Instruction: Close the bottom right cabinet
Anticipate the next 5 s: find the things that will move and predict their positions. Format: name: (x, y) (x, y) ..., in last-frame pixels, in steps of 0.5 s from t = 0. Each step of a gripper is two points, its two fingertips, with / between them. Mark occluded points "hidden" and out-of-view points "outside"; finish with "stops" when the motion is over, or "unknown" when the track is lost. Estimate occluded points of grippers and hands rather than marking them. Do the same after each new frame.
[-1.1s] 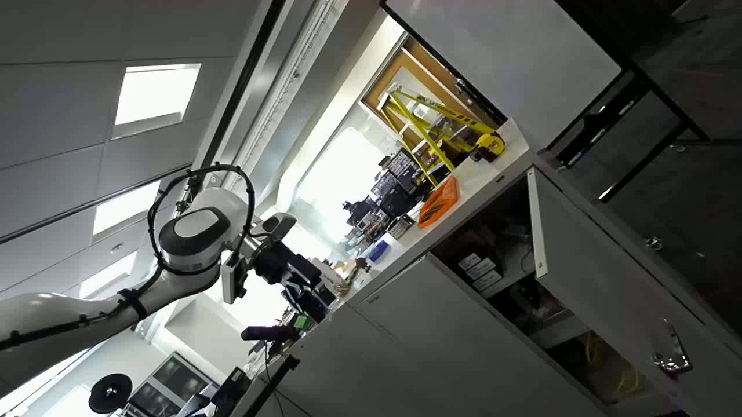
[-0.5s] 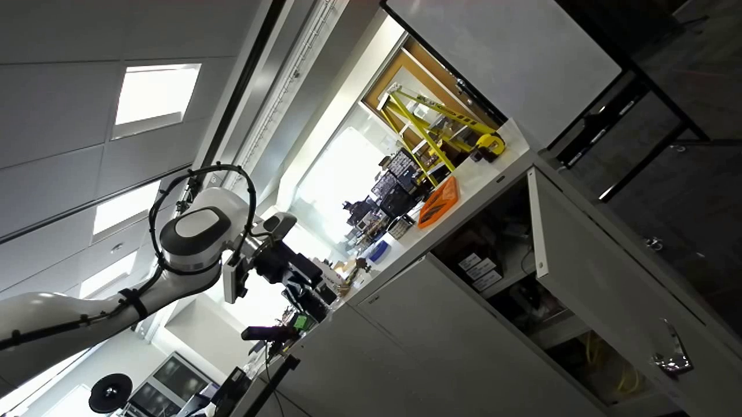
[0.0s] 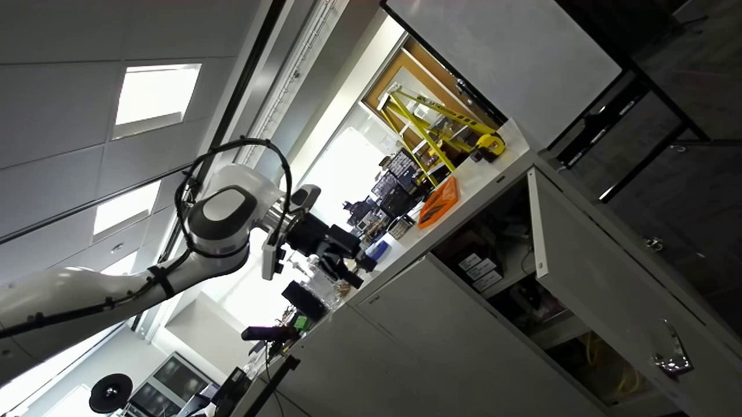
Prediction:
gripper: (375, 265)/(362, 282) (441, 246)/(419, 262) (460, 247)/(435, 261) (491, 253)/(465, 256) (535, 260)/(507, 246) (554, 262)/(535, 232) (567, 253)/(560, 230) (568, 246)/(567, 244) (562, 250)/(562, 250) (559, 255)/(559, 255) (535, 267)/(535, 267)

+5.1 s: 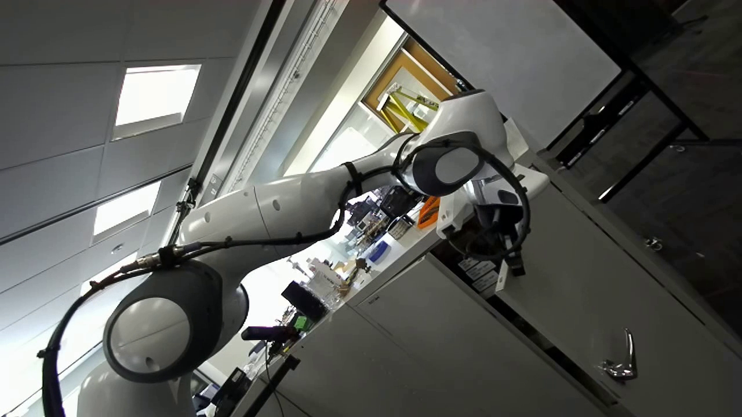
grey metal cabinet door: (624, 321) (607, 321) (595, 318) (589, 314) (586, 310) (584, 307) (583, 306) (582, 303) stops
gripper: (522, 272)/(522, 272) (490, 282)/(490, 282) (466, 282)/(466, 281) (442, 279)/(442, 279) (442, 279)/(442, 279) (443, 280)/(443, 280) (449, 272)/(449, 272) (450, 269)/(450, 268) (442, 259)/(442, 259) (440, 257)/(440, 257) (446, 253)/(446, 253)

